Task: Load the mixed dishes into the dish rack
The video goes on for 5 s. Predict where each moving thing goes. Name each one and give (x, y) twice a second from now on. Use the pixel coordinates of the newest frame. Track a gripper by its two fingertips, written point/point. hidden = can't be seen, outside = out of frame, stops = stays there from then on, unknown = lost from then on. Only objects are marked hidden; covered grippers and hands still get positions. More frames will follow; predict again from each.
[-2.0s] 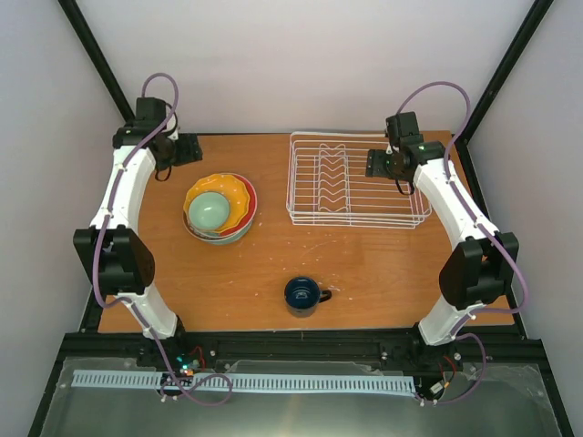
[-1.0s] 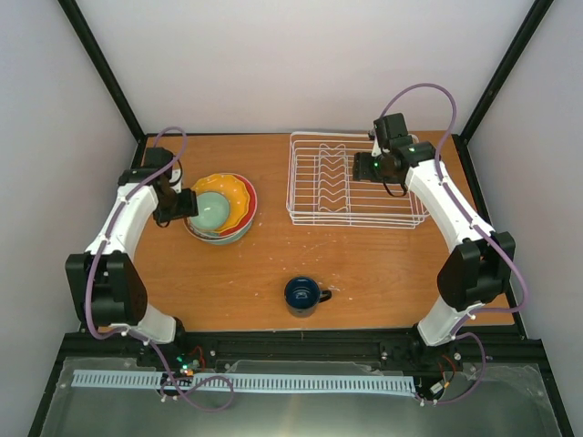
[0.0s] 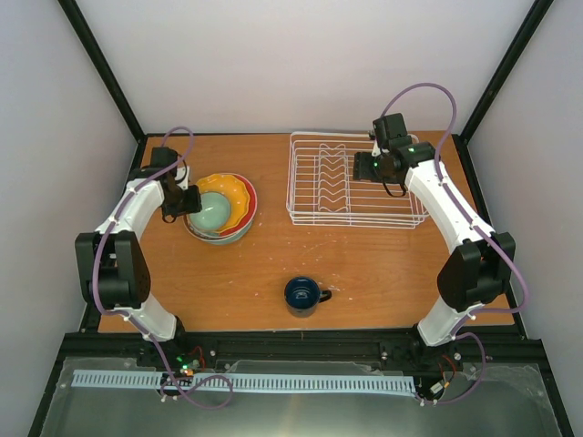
pale green floral bowl: (210, 211) (220, 203) (225, 194) (240, 170) (265, 156) (290, 142) (298, 146) (300, 143) stops
robot's left gripper: (190, 210)/(200, 208) (200, 207)/(201, 206) (205, 201)/(206, 200) (223, 170)/(224, 169) (269, 140)/(269, 140) (280, 144)/(280, 144) (290, 149)/(289, 149) (292, 147)/(292, 147) stops
robot's right gripper: (355, 170)/(379, 173) (356, 170)/(380, 172) (356, 170)/(380, 173) (336, 159)/(360, 163) (318, 157)/(329, 167) (329, 140)/(329, 157) (333, 132)/(323, 150) (326, 136)/(316, 155) (317, 140)/(308, 156) stops

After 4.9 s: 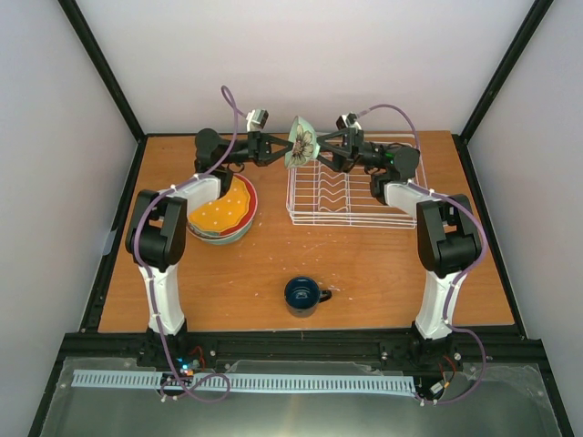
pale green floral bowl: (302, 143) (302, 142) (306, 148) (324, 153) (348, 140) (369, 161) (375, 170) (377, 174) stops
robot's left gripper: (294, 148)/(294, 147) (295, 146)/(295, 146) (299, 149)/(298, 148) (300, 145)/(300, 143) (302, 143)/(302, 142) (270, 124)/(271, 123) (255, 145)/(256, 144) (250, 152)/(251, 151) (250, 158)/(251, 157) (249, 159)/(251, 158) (244, 156)/(249, 154)
robot's right gripper: (316, 142)/(310, 153) (317, 141)/(311, 152) (320, 147)/(315, 159) (338, 151)/(334, 164) (359, 135)/(362, 146) (381, 151)/(395, 160) (370, 166)/(387, 169) (376, 159)/(394, 162) (371, 167)/(387, 169) (373, 164)/(390, 166) (374, 162)/(390, 165)

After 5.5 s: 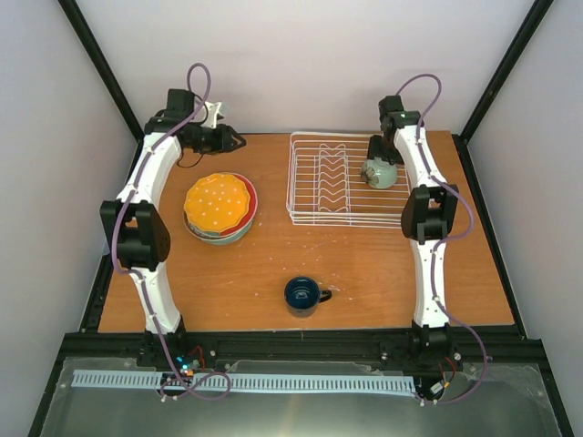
dark blue mug: (303, 296) (303, 296) (303, 296) (303, 296) (303, 296) (303, 296) (303, 296) (303, 296) (304, 296) (304, 297) (306, 282)
robot's left gripper: (237, 145)/(245, 144) (285, 173)/(291, 175) (289, 238)/(294, 242) (292, 255)/(297, 259) (293, 267)/(300, 272) (295, 273)/(301, 277) (290, 289)/(297, 294) (291, 280)/(297, 285) (287, 283)/(294, 288) (287, 287)/(294, 292) (292, 287)/(294, 289)
robot's right gripper: (374, 158)/(395, 162) (384, 150)/(407, 154) (381, 186)/(405, 188) (354, 239)/(375, 237) (342, 263)/(361, 265) (337, 279)/(355, 285) (335, 276)/(353, 282) (333, 270)/(352, 276) (334, 270)/(353, 276) (336, 271)/(355, 277) (339, 271)/(358, 276)

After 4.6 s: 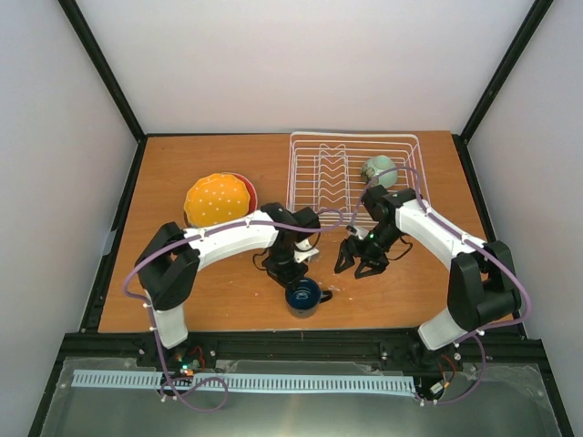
dark blue mug: (304, 297) (306, 275) (308, 248) (307, 189) (299, 155) (295, 153) (295, 150) (299, 155) (300, 153) (306, 154) (329, 148)
robot's left gripper: (288, 288)/(293, 292) (294, 283)/(296, 284) (293, 237)/(294, 238) (282, 171)/(284, 172) (275, 166)/(277, 167) (271, 148)/(273, 149) (275, 152)/(277, 153) (279, 156)/(281, 157) (280, 154)/(282, 155) (277, 150)/(288, 155) (264, 146)/(280, 151)
robot's right gripper: (336, 271)/(355, 276) (340, 269)/(359, 273) (361, 234)/(380, 243) (345, 199)/(355, 214) (342, 162)/(345, 183) (335, 154)/(337, 176) (325, 139)/(327, 160) (315, 149)/(316, 160) (316, 152)/(317, 155) (320, 151)/(321, 155) (344, 140)/(345, 143)

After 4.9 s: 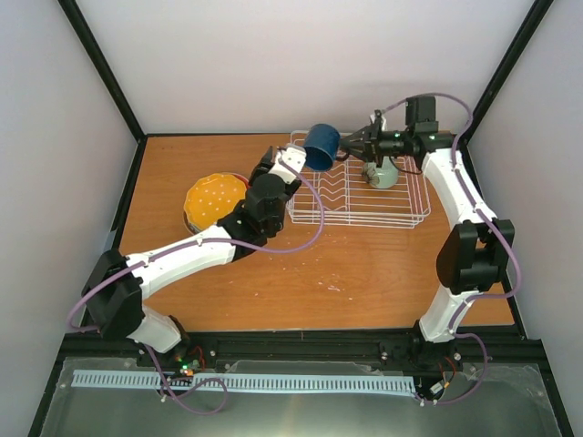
dark blue mug: (322, 147) (354, 150) (386, 167) (388, 170) (367, 174) (362, 181) (364, 188) (367, 195) (368, 194) (371, 197) (372, 198)
robot's left gripper: (269, 148)/(285, 153) (250, 146)/(266, 149) (254, 149)/(270, 152) (260, 153)/(275, 157) (262, 159)/(276, 163) (267, 154)/(280, 158) (263, 152)/(276, 156) (260, 152)/(273, 155) (258, 153)/(270, 157) (260, 153)/(272, 157) (244, 137)/(257, 139)
robot's right gripper: (339, 143)/(340, 146) (364, 149)/(367, 150) (400, 161)/(404, 162) (400, 174)/(404, 173) (370, 180)/(373, 179) (376, 180)/(380, 178) (376, 188)/(379, 187) (375, 195)/(378, 193) (375, 193)/(379, 192) (377, 195)/(388, 191) (392, 173)/(408, 170)

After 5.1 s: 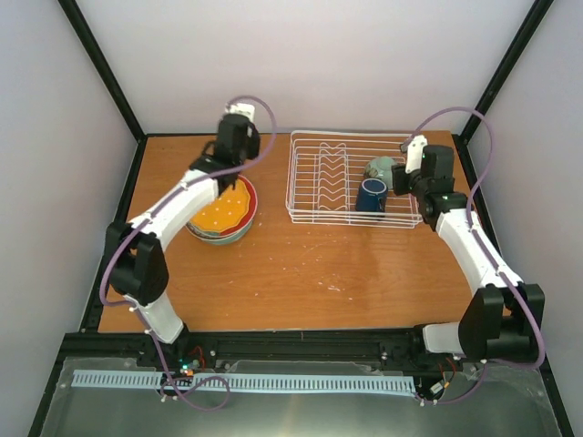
robot's left gripper: (236, 130)/(249, 132) (195, 144)/(204, 142) (177, 196)/(186, 192) (178, 204)/(186, 200) (182, 204)/(190, 201) (191, 208)/(194, 207) (194, 212)/(196, 211) (192, 213)/(193, 213) (195, 214)/(196, 213) (190, 207)/(191, 206) (192, 212)/(193, 212)
robot's right gripper: (394, 168)/(411, 165) (382, 153)/(399, 151) (358, 149)/(374, 146) (350, 150)/(365, 146) (349, 152)/(365, 148) (348, 153)/(364, 149) (342, 144)/(357, 141) (291, 150)/(304, 144) (276, 163)/(289, 158) (268, 176)/(280, 173) (252, 200)/(264, 195)

